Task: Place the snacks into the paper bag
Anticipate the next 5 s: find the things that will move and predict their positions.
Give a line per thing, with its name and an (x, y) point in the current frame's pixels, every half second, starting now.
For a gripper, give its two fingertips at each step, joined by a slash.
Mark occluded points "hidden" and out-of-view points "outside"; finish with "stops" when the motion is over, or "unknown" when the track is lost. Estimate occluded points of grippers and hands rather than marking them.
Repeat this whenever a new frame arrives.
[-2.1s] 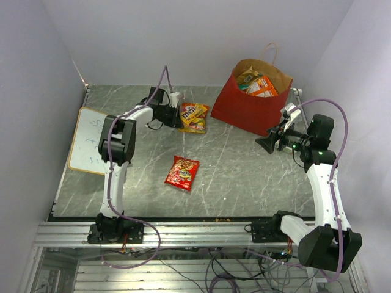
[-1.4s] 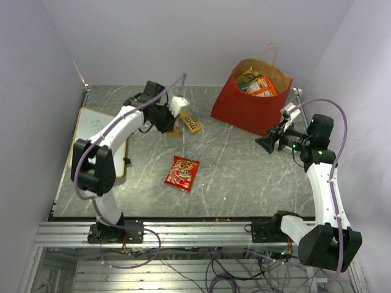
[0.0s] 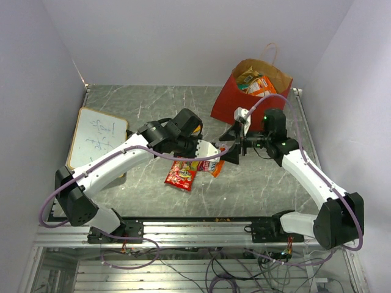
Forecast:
orange Fox's candy bag: (203, 164) (204, 166) (204, 165) (208, 162) (218, 154) (240, 112) (261, 69) (261, 76) (260, 83) (260, 89) (257, 91)
robot's left gripper: (191, 150)/(191, 150) (194, 149)/(194, 149) (195, 146)/(195, 146) (196, 144)/(196, 146) (191, 132)/(192, 149) (178, 119)/(183, 141) (175, 120)/(181, 142) (173, 121)/(179, 142) (173, 122)/(179, 142) (174, 123)/(179, 144) (174, 125)/(179, 146)
robot's right gripper: (216, 157)/(219, 139) (211, 158)/(214, 142) (209, 160)/(210, 150) (209, 156)/(210, 154) (222, 148)/(223, 146) (249, 104)/(250, 102) (270, 63)/(271, 62) (280, 61)/(281, 61) (267, 71)/(268, 70) (260, 87)/(262, 85) (259, 92)/(265, 86)

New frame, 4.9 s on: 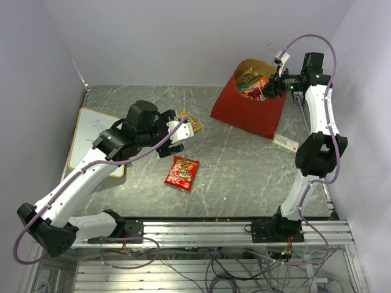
red snack bag: (182, 173) (182, 173) (182, 173) (182, 173) (182, 173) (182, 173) (182, 161) (184, 148) (186, 145) (188, 145) (194, 138)
robot's left gripper: (174, 125)/(179, 146) (173, 122)/(181, 142) (174, 136)/(182, 152) (171, 164)/(176, 176) (173, 172)/(176, 178) (175, 175)/(175, 175) (174, 164)/(174, 164) (175, 148)/(175, 148) (178, 145)/(178, 145) (180, 146)/(180, 146) (180, 143)/(181, 151)
robot's right gripper: (259, 93)/(264, 87) (269, 81)/(281, 72) (265, 107)/(278, 97) (252, 139)/(261, 129) (251, 139)/(260, 129) (251, 140)/(259, 130) (244, 142)/(251, 132) (217, 140)/(220, 127) (197, 137)/(199, 126) (194, 135)/(195, 131) (197, 133)/(197, 133)

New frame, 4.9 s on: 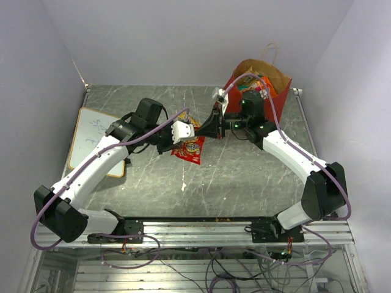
red snack bag: (189, 145) (212, 119) (235, 92) (258, 66) (268, 64) (268, 69) (256, 75) (250, 84) (249, 90) stops
robot's left gripper: (181, 145)/(181, 147) (178, 141)/(181, 156) (176, 136)/(180, 152) (175, 134)/(180, 152) (174, 133)/(179, 152) (174, 133)/(180, 152) (175, 133)/(180, 152) (174, 135)/(180, 153) (173, 132)/(179, 151) (167, 128)/(177, 145) (166, 131)/(177, 145)
robot's right gripper: (195, 133)/(195, 132) (205, 129)/(206, 128) (233, 107)/(233, 106) (267, 63)/(268, 62) (287, 53)/(288, 53) (276, 64)/(277, 63) (264, 65)/(264, 65) (256, 75)/(259, 75) (257, 77)/(268, 76) (265, 75)/(281, 71) (263, 109)/(281, 101)

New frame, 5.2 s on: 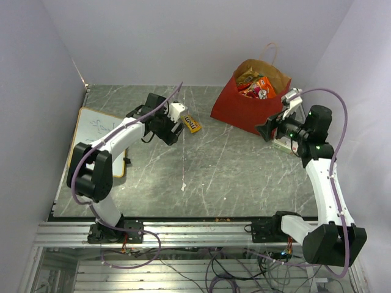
yellow M&M's packet: (190, 121) (190, 121) (190, 121) (190, 121) (190, 121) (191, 123) (188, 123) (189, 121) (194, 136) (199, 151) (198, 152)
robot's left gripper: (166, 130)/(177, 141) (168, 127)/(179, 133) (171, 123)/(181, 125) (173, 119)/(183, 117) (178, 117)/(185, 115) (183, 119)/(186, 118) (185, 118)/(185, 118) (187, 113)/(187, 113) (199, 132)/(199, 132) (201, 144)/(201, 144) (200, 145)/(200, 145)
robot's right gripper: (256, 125)/(270, 116) (252, 134)/(264, 123) (252, 135)/(264, 124) (252, 135)/(264, 124) (251, 135)/(263, 125) (251, 135)/(263, 125) (251, 135)/(263, 124) (248, 139)/(258, 128) (226, 144)/(231, 131) (206, 145)/(207, 134) (206, 144)/(206, 136)

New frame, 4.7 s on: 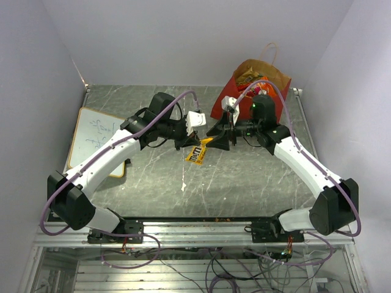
yellow M&M's packet: (199, 151) (198, 152) (198, 153) (200, 152) (226, 125) (259, 69) (268, 67) (266, 80) (263, 86) (260, 92) (252, 95)
robot's left gripper: (201, 144)/(201, 144) (200, 145)/(200, 145) (200, 145)/(200, 145) (199, 141)/(200, 147) (188, 127)/(194, 147) (179, 121)/(188, 141) (175, 119)/(185, 138) (174, 118)/(184, 138) (174, 119)/(184, 139) (173, 119)/(183, 139) (168, 117)/(180, 135)
robot's right gripper: (206, 145)/(206, 135) (206, 143)/(206, 137) (206, 147)/(206, 141) (206, 145)/(206, 144) (233, 125)/(234, 124) (267, 69)/(268, 68) (278, 56)/(280, 55) (271, 75)/(272, 74) (273, 82)/(274, 82) (266, 88)/(274, 85) (264, 85)/(283, 78)

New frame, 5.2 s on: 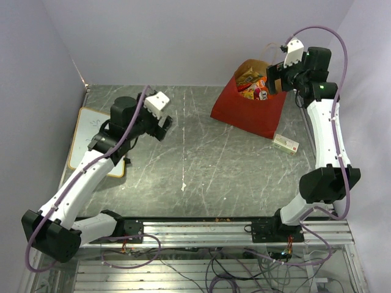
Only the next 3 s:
robot's left gripper: (154, 109)/(171, 124) (115, 97)/(139, 103) (93, 100)/(121, 103) (93, 118)/(119, 121) (96, 122)/(122, 126) stops
robot's right gripper: (266, 84)/(288, 75) (269, 104)/(292, 97) (272, 115)/(297, 110) (275, 118)/(301, 112) (273, 122)/(298, 116) stops

